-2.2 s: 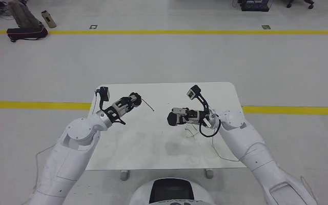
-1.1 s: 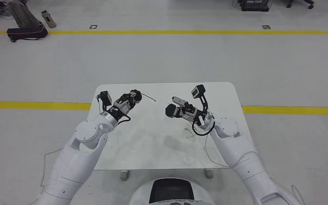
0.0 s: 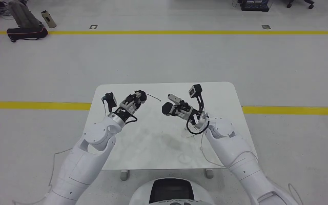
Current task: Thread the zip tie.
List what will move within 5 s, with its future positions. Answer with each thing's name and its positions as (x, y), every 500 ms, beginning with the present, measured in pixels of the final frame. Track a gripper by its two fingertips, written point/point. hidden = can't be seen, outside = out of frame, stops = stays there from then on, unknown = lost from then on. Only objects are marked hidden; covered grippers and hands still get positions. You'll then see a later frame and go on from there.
black zip tie: (151, 96) (152, 96) (152, 97) (153, 97) (153, 97) (153, 97) (153, 97) (154, 98) (158, 98) (160, 100) (164, 105)
robot's left gripper: (143, 92)/(143, 92) (144, 92)/(144, 92) (144, 93)/(144, 93) (144, 93)/(144, 93) (144, 93)/(144, 93) (144, 93)/(144, 93) (144, 93)/(144, 93) (145, 94)/(145, 94) (143, 99)/(141, 87) (144, 105)/(140, 85) (146, 107)/(148, 90)
robot's right gripper: (170, 95)/(163, 108) (164, 96)/(161, 103) (162, 97)/(160, 102) (160, 99)/(159, 101) (160, 100)/(160, 101) (161, 99)/(160, 101) (161, 99)/(161, 101) (161, 100)/(161, 100) (164, 99)/(164, 100) (166, 101)/(166, 101) (176, 106)/(176, 106)

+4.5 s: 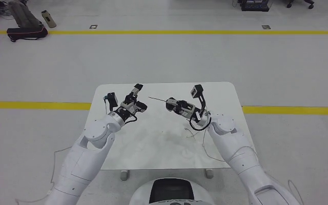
black zip tie: (160, 100) (164, 105) (166, 109) (165, 113) (166, 114) (165, 114) (161, 114) stops
robot's left gripper: (144, 105)/(140, 85) (146, 107)/(148, 90) (148, 116)/(149, 96) (152, 119)/(152, 98) (153, 120)/(150, 98) (156, 120)/(150, 97) (160, 118)/(153, 97) (160, 114)/(153, 94) (158, 112)/(152, 94) (158, 114)/(154, 97) (158, 115)/(154, 99)
robot's right gripper: (166, 101)/(166, 101) (176, 106)/(176, 106) (177, 110)/(177, 110) (176, 112)/(175, 113) (176, 114)/(176, 114) (175, 114)/(174, 114) (172, 114)/(171, 114) stops

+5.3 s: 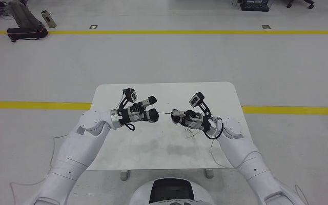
black zip tie: (161, 113) (161, 113) (160, 115) (159, 117) (159, 119) (159, 119) (160, 120) (160, 119) stops
robot's left gripper: (158, 115)/(154, 99) (158, 116)/(155, 99) (160, 119)/(159, 102) (159, 119)/(158, 102) (160, 124)/(159, 106) (160, 125)/(159, 107) (159, 125)/(159, 106) (160, 124)/(159, 105) (163, 120)/(163, 109) (164, 117)/(164, 111) (164, 116)/(164, 112)
robot's right gripper: (171, 113)/(171, 113) (172, 113)/(171, 114) (171, 115)/(171, 115) (169, 116)/(169, 117) (170, 119)/(170, 119) (170, 119)/(169, 119) (170, 120)/(170, 120) (170, 119)/(170, 120) (169, 120)/(168, 120) (169, 118)/(168, 118) (168, 117)/(168, 117)

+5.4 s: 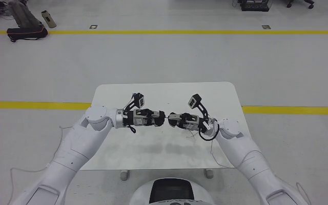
black zip tie: (157, 117) (157, 118) (156, 118) (156, 118) (154, 117) (151, 113) (149, 110) (147, 109) (145, 109) stops
robot's left gripper: (165, 118)/(165, 115) (165, 118)/(166, 116) (165, 117)/(166, 116) (166, 117)/(166, 117) (164, 115)/(164, 115) (163, 114)/(163, 114) (157, 108)/(157, 108) (155, 105)/(155, 105) (151, 105)/(151, 105) stops
robot's right gripper: (168, 117)/(168, 117) (167, 117)/(167, 118) (166, 117)/(166, 117) (166, 116)/(166, 116) (185, 102)/(176, 116) (191, 98)/(179, 114) (191, 101)/(194, 113) (191, 101)/(194, 113) (186, 112)/(200, 117) (183, 114)/(203, 115) (181, 116)/(203, 114)

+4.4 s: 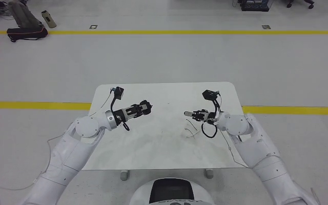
robot's right gripper: (184, 113)/(202, 115) (181, 116)/(204, 114) (184, 120)/(209, 112) (185, 125)/(209, 115) (182, 131)/(206, 123) (181, 134)/(204, 125) (180, 134)/(202, 125) (177, 132)/(199, 125) (177, 132)/(199, 125) (182, 133)/(194, 130) (184, 133)/(194, 130)

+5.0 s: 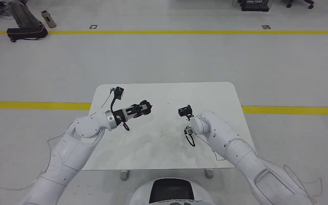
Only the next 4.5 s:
black zip tie: (191, 133) (191, 133) (190, 133) (190, 133) (188, 132) (188, 127) (189, 124) (194, 116) (198, 108) (201, 101)
robot's right gripper: (184, 133)/(194, 130) (186, 132)/(195, 129) (187, 132)/(195, 129) (188, 132)/(192, 130) (189, 130)/(189, 130) (189, 124)/(189, 124) (189, 119)/(189, 119) (194, 110)/(194, 109) (193, 106)/(194, 106) (204, 96)/(204, 96)

